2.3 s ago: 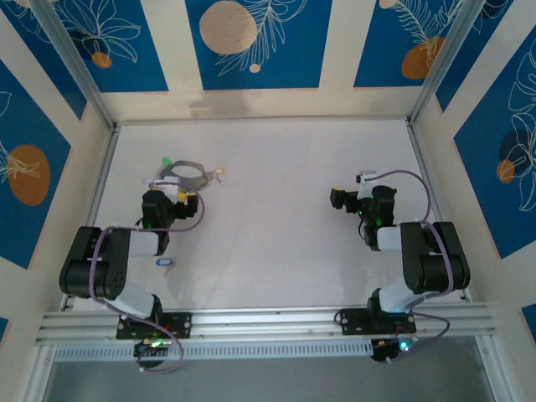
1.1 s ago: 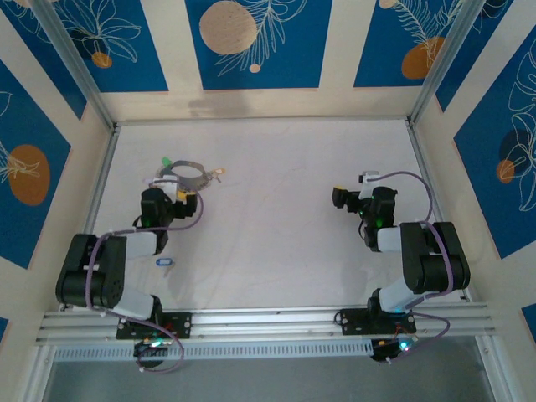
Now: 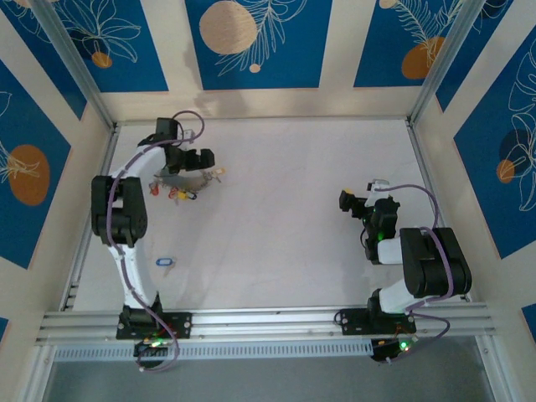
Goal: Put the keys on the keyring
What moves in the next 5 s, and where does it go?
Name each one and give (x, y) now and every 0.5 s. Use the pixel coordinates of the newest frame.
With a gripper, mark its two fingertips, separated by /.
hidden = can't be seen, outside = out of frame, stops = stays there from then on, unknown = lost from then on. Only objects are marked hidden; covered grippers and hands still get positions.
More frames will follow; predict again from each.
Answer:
large metal keyring with tagged keys: (183, 177) (190, 179) (245, 213) (247, 216) (248, 220) stops
key with blue tag: (166, 264) (166, 264) (166, 264) (166, 264) (166, 264) (166, 264) (175, 265) (208, 261) stops
robot's left gripper: (187, 167)/(211, 163) (201, 185)/(223, 180) (250, 221)/(272, 218) (210, 184)/(234, 177) (172, 255)/(190, 241) (171, 259)/(186, 247) (184, 262)/(199, 253) (214, 247)/(232, 239) (178, 235)/(194, 223) (169, 256)/(182, 244) (174, 266)/(185, 252)
robot's right gripper: (348, 189)/(376, 192) (348, 187)/(375, 189) (352, 180)/(382, 182) (314, 206)/(332, 205) (291, 220)/(305, 214) (304, 226)/(319, 220) (308, 222)/(324, 216) (302, 217)/(317, 213) (245, 230)/(250, 226) (217, 242)/(222, 239) (215, 259)/(219, 253)

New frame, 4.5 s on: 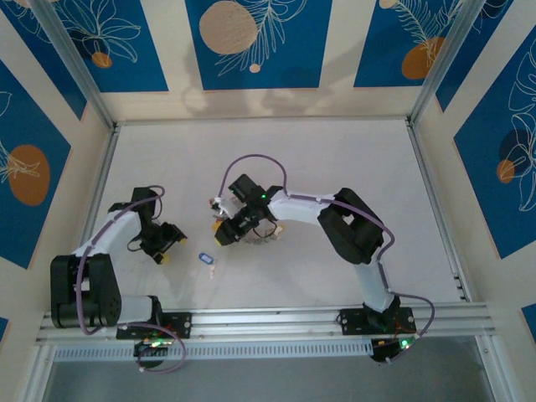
key with blue tag: (208, 261) (208, 261) (206, 263) (211, 269) (221, 267) (232, 265) (239, 269) (239, 269) (239, 269) (237, 270) (255, 264)
robot's left gripper: (169, 257)/(182, 244) (174, 266)/(185, 252) (177, 264)/(187, 250) (178, 258)/(189, 245) (199, 233)/(210, 225) (205, 237)/(215, 230) (203, 239)/(214, 232) (202, 239)/(215, 232) (202, 240)/(215, 233) (202, 236)/(214, 230) (225, 208)/(235, 216)
robot's right gripper: (217, 243)/(222, 239) (215, 259)/(219, 253) (212, 263)/(214, 258) (219, 266)/(219, 265) (234, 247)/(234, 247) (243, 260)/(243, 260) (248, 260)/(251, 253) (243, 263)/(246, 254) (243, 268)/(246, 261) (246, 268)/(246, 268) (257, 263)/(257, 262)

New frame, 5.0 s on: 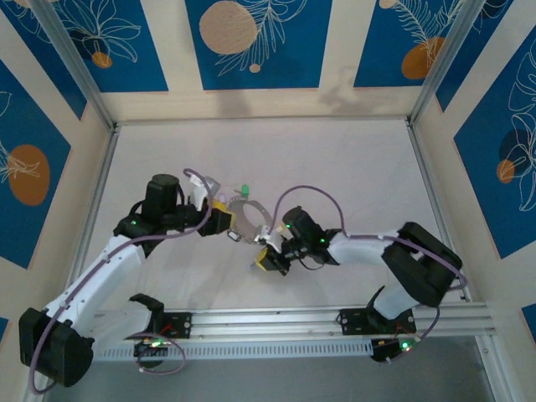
key with blue tag: (255, 264) (262, 253) (262, 253) (262, 253) (263, 252) (262, 252) (263, 251) (266, 250) stops
robot's left gripper: (226, 208)/(235, 216) (254, 242)/(253, 248) (260, 247)/(259, 254) (261, 241)/(261, 248) (263, 244)/(262, 248) (262, 247)/(262, 247) stops
robot's right gripper: (257, 263)/(257, 262) (262, 250)/(262, 250) (263, 249)/(263, 248) (264, 247)/(264, 247) (265, 247)/(265, 246) (265, 247)/(265, 246) (266, 251)/(267, 245) (270, 251)/(271, 245) (271, 253)/(272, 246) stops

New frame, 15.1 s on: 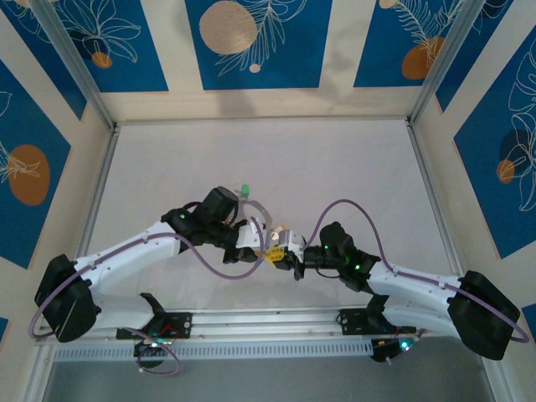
key with blue tag: (260, 261) (259, 262) (262, 260) (269, 252) (270, 254) (270, 257) (269, 257) (267, 257) (266, 255) (255, 245) (232, 234)
robot's left gripper: (265, 254)/(264, 257) (266, 254)/(266, 257) (267, 254)/(267, 254) (266, 251)/(266, 251) (269, 248)/(269, 248) (270, 253)/(270, 253) (271, 253)/(271, 253) (271, 251)/(270, 256) (269, 253)/(269, 253) (260, 243)/(260, 243) (224, 223)/(224, 223)
robot's right gripper: (267, 256)/(267, 256) (267, 257)/(267, 257) (268, 255)/(268, 254) (273, 255)/(275, 247) (273, 257)/(275, 249) (273, 255)/(274, 250) (273, 255)/(274, 251) (272, 253)/(272, 253) (271, 255)/(272, 250) (281, 238)/(287, 229) (271, 237)/(274, 232)

